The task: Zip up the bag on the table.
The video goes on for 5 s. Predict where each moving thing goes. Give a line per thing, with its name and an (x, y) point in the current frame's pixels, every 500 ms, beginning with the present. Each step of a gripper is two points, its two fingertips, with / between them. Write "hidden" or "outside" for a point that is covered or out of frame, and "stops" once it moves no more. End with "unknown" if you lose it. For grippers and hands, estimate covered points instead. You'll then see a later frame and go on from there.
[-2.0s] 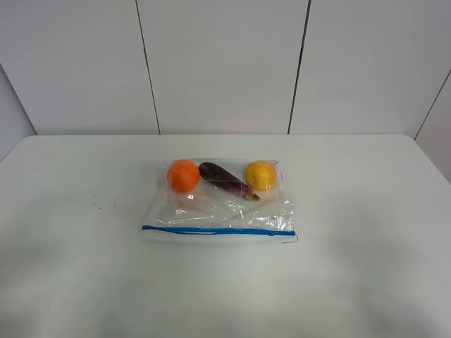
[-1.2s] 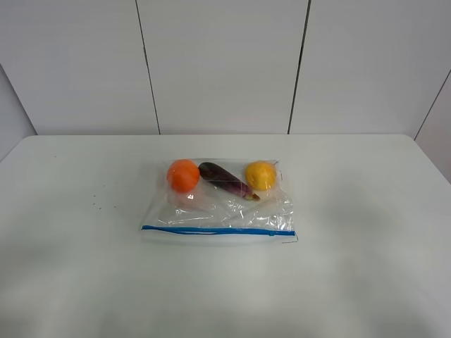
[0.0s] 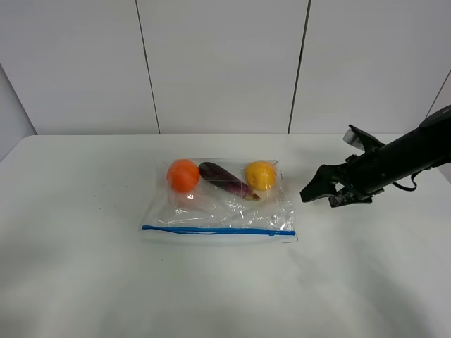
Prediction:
clear zip bag with blue zipper and produce: (220, 198) (220, 198) (220, 198) (218, 197) (217, 194) (216, 185) (214, 175) (211, 169) stops
right gripper: (303, 201)/(332, 206) (279, 205)/(298, 214) (271, 214)/(288, 225) (275, 221)/(281, 226) (274, 218)/(277, 222) (272, 203)/(273, 209) (268, 187)/(269, 193) (260, 178)/(261, 184) stops

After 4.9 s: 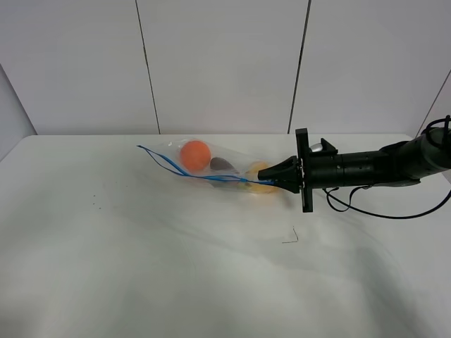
left gripper: outside outside outside (188, 82)/(193, 129) (238, 151)/(235, 192) (245, 161)/(243, 199) (246, 168)/(245, 193) (248, 175)/(247, 187) (239, 175)/(239, 182) (226, 172)/(225, 177) (207, 167)/(207, 172)

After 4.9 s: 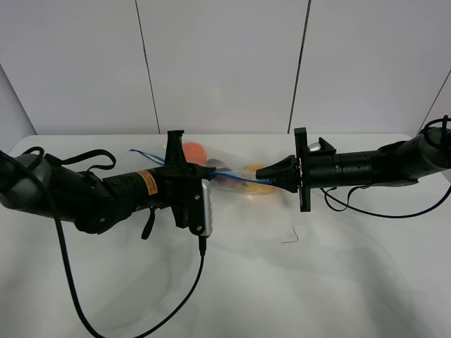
left gripper: (216, 169)/(215, 174) (182, 161)/(181, 166) (147, 154)/(147, 157) (127, 151)/(127, 154) (123, 154)/(123, 157) (118, 153)/(120, 164) (91, 170)/(63, 173) (63, 179)/(21, 181) (24, 237)/(3, 238) outside outside

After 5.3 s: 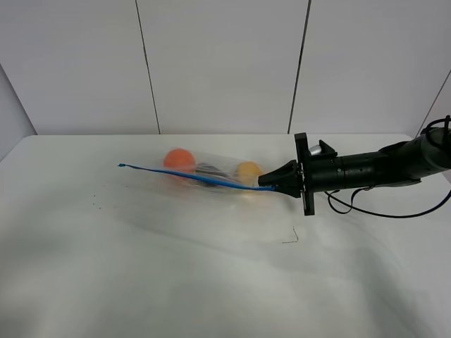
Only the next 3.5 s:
clear zip bag with blue zipper and produce: (202, 173) (202, 174) (203, 193) (204, 206) stops
right gripper: (259, 180)/(260, 186) (259, 180)/(261, 187) (262, 181)/(276, 203) (291, 175)/(322, 196) (352, 173)/(400, 172) (390, 229)/(433, 228) (425, 292)/(450, 292) outside

